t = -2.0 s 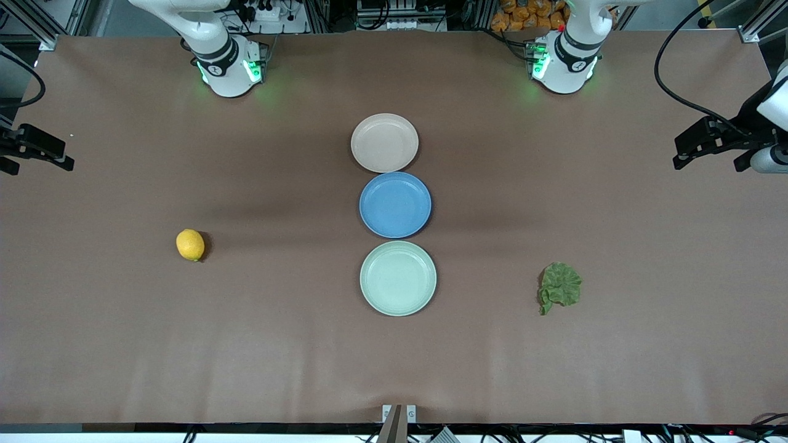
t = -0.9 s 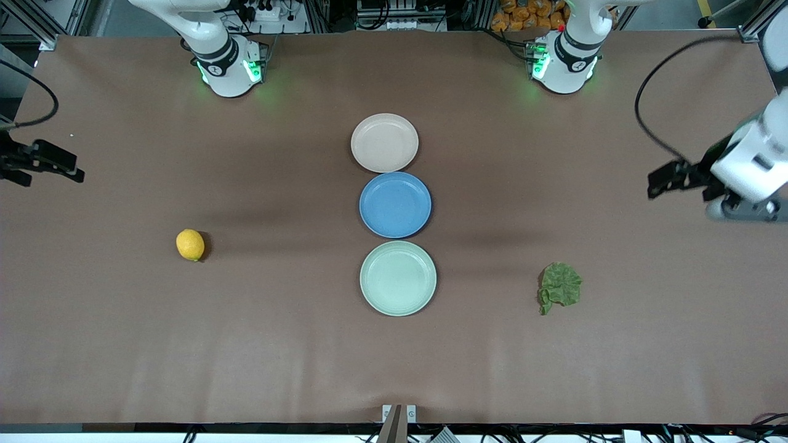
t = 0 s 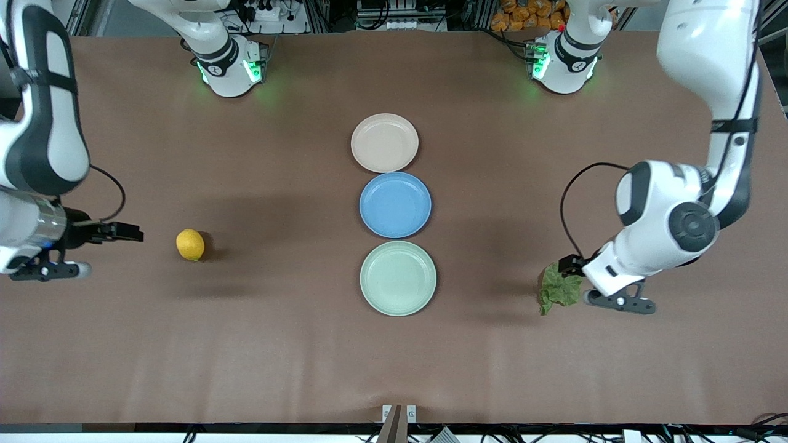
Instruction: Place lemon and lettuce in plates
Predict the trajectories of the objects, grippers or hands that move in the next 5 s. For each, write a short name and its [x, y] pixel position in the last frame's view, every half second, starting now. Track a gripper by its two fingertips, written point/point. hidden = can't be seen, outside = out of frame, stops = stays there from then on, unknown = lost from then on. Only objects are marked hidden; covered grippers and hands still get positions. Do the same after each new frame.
yellow lemon: [190, 245] [190, 245] [190, 245] [190, 245] [190, 245] [189, 245] [205, 237] [217, 220] [243, 202] [271, 185] [312, 172]
green lettuce leaf: [559, 287] [559, 287] [559, 287] [558, 287] [557, 290] [557, 294] [545, 302] [498, 300] [454, 291] [410, 281] [408, 279]
robot's left gripper: [564, 275]/[602, 281] [546, 283]/[581, 292] [543, 285]/[577, 292] [543, 286]/[575, 293] [546, 288]/[568, 293] [556, 295]/[558, 295] [548, 301]/[549, 301] [497, 292]/[498, 292] [425, 285]/[427, 285] [402, 275]/[404, 275] [410, 277]/[412, 277]
robot's right gripper: [103, 240]/[141, 238] [131, 256]/[166, 252] [149, 255]/[182, 250] [159, 252]/[191, 248] [169, 248]/[200, 244] [174, 248]/[201, 244] [191, 240]/[213, 238] [207, 221]/[229, 221] [225, 198]/[248, 199] [258, 183]/[281, 187] [306, 168]/[328, 175]

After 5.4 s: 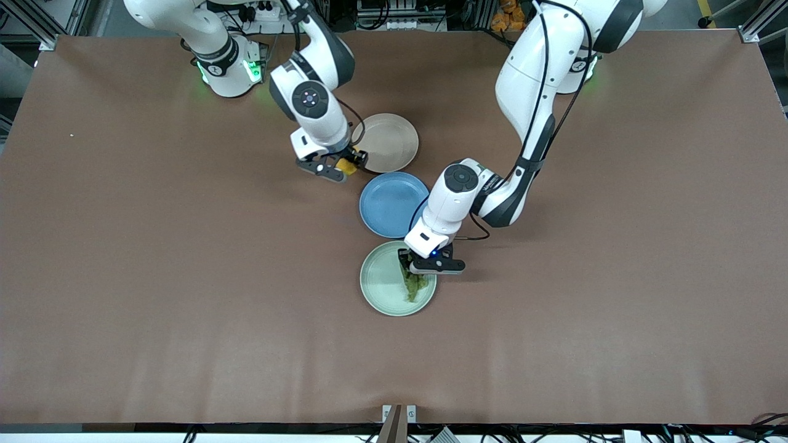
yellow lemon: [348, 161] [369, 149] [378, 148] [370, 147] stops
robot's left gripper: [409, 275]/[418, 275] [409, 267]/[441, 266] [443, 267]/[481, 263] [517, 267]/[560, 263] [605, 242]/[655, 242] [650, 204]/[702, 204] [673, 178]/[725, 176] [673, 170]/[726, 169] [674, 168]/[727, 167] stops
robot's right gripper: [337, 157]/[358, 165] [360, 142]/[380, 150] [365, 141]/[389, 150] [349, 156]/[377, 167] [309, 185]/[339, 194] [267, 205]/[299, 210] [200, 223]/[232, 221] [163, 231]/[196, 227] [170, 236]/[203, 230] [180, 215]/[212, 207] [161, 207]/[196, 198]

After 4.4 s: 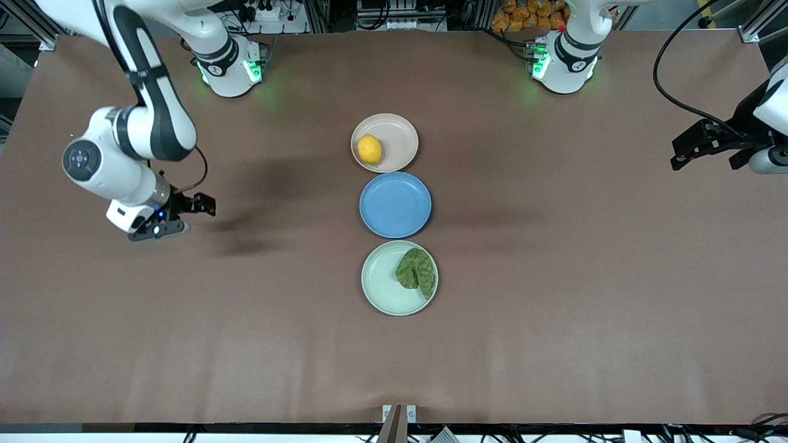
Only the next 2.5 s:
robot's right gripper: [180, 220]/[212, 213] [167, 206]/[201, 197] [97, 204]/[139, 196] [52, 185]/[99, 180] [39, 174]/[89, 172] [32, 161]/[83, 159]

